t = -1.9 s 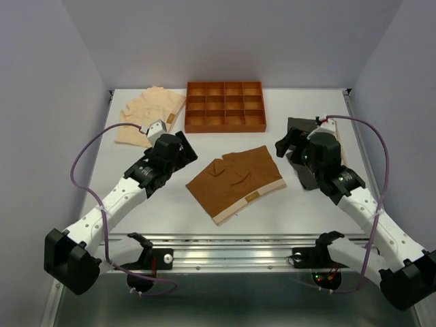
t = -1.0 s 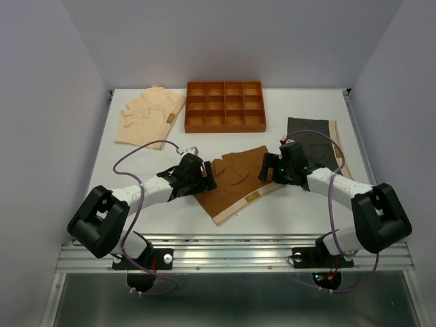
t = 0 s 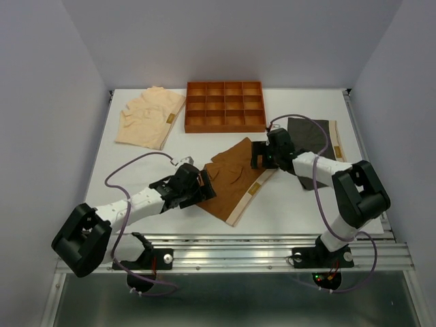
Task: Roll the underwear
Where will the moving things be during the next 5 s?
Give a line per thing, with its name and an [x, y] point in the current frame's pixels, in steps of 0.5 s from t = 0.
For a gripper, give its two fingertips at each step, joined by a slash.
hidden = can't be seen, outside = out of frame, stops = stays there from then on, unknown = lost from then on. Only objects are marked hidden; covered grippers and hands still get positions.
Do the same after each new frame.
brown underwear with beige waistband: [234, 182] [233, 183] [233, 184] [230, 186] [226, 187] [225, 188] [225, 188] [225, 188] [222, 188] [224, 189] [232, 191]
robot's left gripper: [196, 201]/[214, 194] [178, 204]/[197, 194] [190, 196]/[201, 190] [194, 194]/[194, 194] [187, 201]/[187, 201] [185, 201]/[185, 201] [185, 200]/[185, 200] [185, 200]/[185, 200] [180, 197]/[180, 197] [188, 200]/[188, 200] [194, 210]/[194, 210]
robot's right gripper: [251, 164]/[270, 162] [215, 147]/[234, 139] [215, 156]/[233, 146] [213, 152]/[232, 144] [220, 143]/[238, 137] [219, 144]/[234, 139] [220, 144]/[234, 139] [224, 145]/[231, 142] [224, 142]/[224, 142] [222, 140]/[222, 140] [240, 143]/[240, 143]

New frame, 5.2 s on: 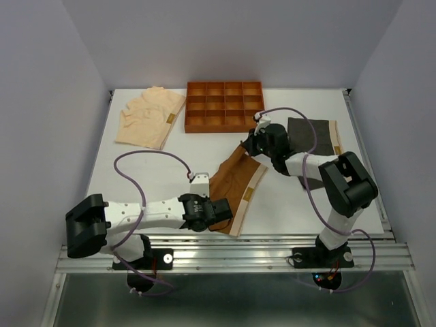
brown underwear with beige waistband: [236, 191] [246, 192] [244, 186] [234, 179] [239, 185] [244, 186] [248, 186] [252, 185] [254, 185] stops
robot's left gripper: [198, 211]/[198, 211] [213, 220]/[213, 220] [214, 208]/[214, 208] [204, 196]/[204, 196] [214, 208]/[214, 208] [220, 218]/[220, 218] [232, 219]/[232, 219] [241, 213]/[241, 213] [249, 221]/[249, 221] [255, 226]/[256, 226] [247, 218]/[261, 224]
robot's right gripper: [242, 143]/[242, 143] [252, 149]/[252, 149] [256, 136]/[256, 136] [246, 130]/[246, 130] [262, 151]/[262, 151] [261, 143]/[261, 143] [265, 148]/[265, 148] [264, 146]/[264, 146] [266, 143]/[266, 143] [268, 148]/[268, 148] [260, 145]/[271, 144]

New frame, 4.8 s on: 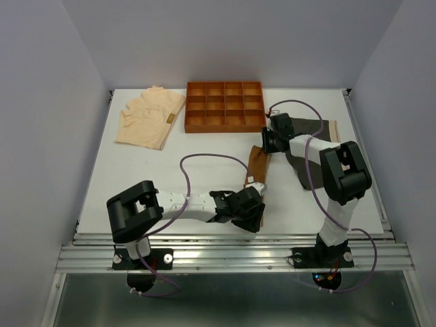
brown underwear with beige waistband: [255, 187] [255, 187] [255, 187] [255, 187] [255, 187] [255, 187] [255, 188] [251, 186] [247, 185] stops
robot's left gripper: [249, 224]/[259, 229] [242, 202]/[262, 210] [209, 185]/[229, 183] [207, 187]/[227, 184] [196, 185]/[215, 180] [192, 186]/[212, 181] [190, 186]/[210, 182] [188, 189]/[208, 184] [189, 200]/[208, 193] [197, 204]/[214, 198] [209, 201]/[222, 198]
robot's right gripper: [264, 148]/[270, 147] [255, 136]/[274, 133] [257, 170]/[274, 167] [234, 212]/[248, 196] [241, 225]/[249, 204] [248, 232]/[251, 214] [247, 225]/[248, 223] [230, 227]/[230, 227] [224, 217]/[224, 217] [225, 212]/[225, 212] [225, 210]/[225, 210]

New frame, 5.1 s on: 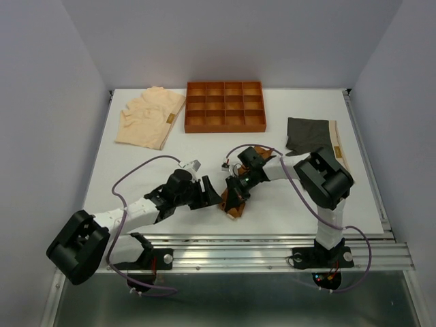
robot's left gripper: [210, 202]/[222, 199] [214, 205]/[223, 203] [219, 200]/[224, 199] [223, 198]/[223, 198] [224, 201]/[224, 201] [225, 203]/[225, 203] [225, 205]/[225, 205] [224, 205]/[224, 205] [215, 204]/[226, 201] [201, 194]/[214, 188] [191, 196]/[204, 190]
robot's right gripper: [225, 210]/[225, 210] [225, 208]/[225, 208] [225, 208]/[225, 208] [223, 200]/[228, 197] [228, 207]/[233, 197] [232, 219]/[237, 208] [231, 222]/[237, 209] [232, 221]/[238, 208] [233, 213]/[233, 213] [225, 216]/[225, 216] [223, 207]/[223, 207]

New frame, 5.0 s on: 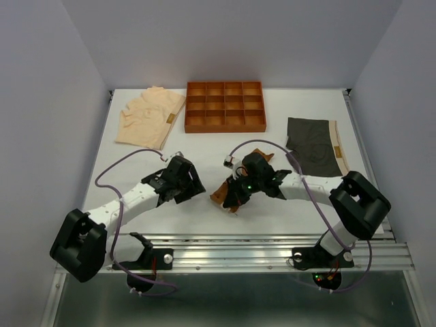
brown underwear with beige waistband: [240, 181] [241, 179] [242, 177] [243, 174] [243, 175] [241, 176] [238, 179] [234, 183] [234, 184] stops
robot's left gripper: [191, 196]/[204, 190] [198, 195]/[211, 190] [203, 195]/[217, 190] [209, 188]/[222, 184] [219, 183]/[219, 183] [214, 190]/[214, 190] [212, 198]/[212, 198] [210, 201]/[210, 201] [207, 200]/[213, 197] [194, 184]/[202, 179] [188, 193]/[197, 187]
robot's right gripper: [223, 206]/[223, 206] [228, 196]/[228, 196] [230, 191]/[230, 191] [231, 189]/[231, 189] [226, 187]/[234, 186] [220, 197]/[229, 181] [214, 222]/[220, 199] [218, 217]/[224, 199] [220, 205]/[220, 205] [218, 209]/[218, 209] [220, 201]/[220, 201]

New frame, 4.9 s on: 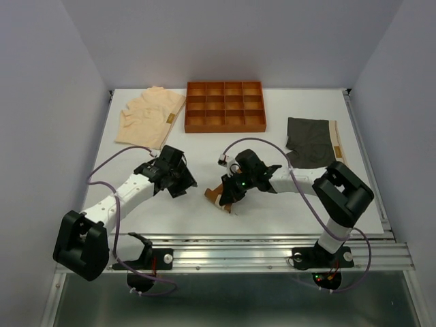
brown underwear with beige waistband: [233, 186] [237, 186] [240, 187] [242, 185] [242, 183] [232, 189] [231, 192] [231, 194] [235, 195] [246, 200] [249, 202]
robot's left gripper: [186, 191]/[196, 185] [198, 194]/[210, 188] [206, 197]/[218, 192] [220, 191]/[221, 191] [217, 191]/[217, 191] [206, 201]/[206, 201] [204, 205]/[204, 205] [204, 205]/[205, 205] [195, 192]/[203, 188] [198, 191]/[207, 186] [217, 198]/[228, 194]
robot's right gripper: [219, 204]/[219, 204] [224, 202]/[224, 202] [226, 200]/[226, 200] [225, 199]/[226, 199] [221, 195]/[231, 187] [213, 216]/[220, 194] [205, 229]/[211, 206] [212, 212]/[212, 210] [215, 210]/[216, 208] [228, 208]/[229, 207] [232, 207]/[233, 206]

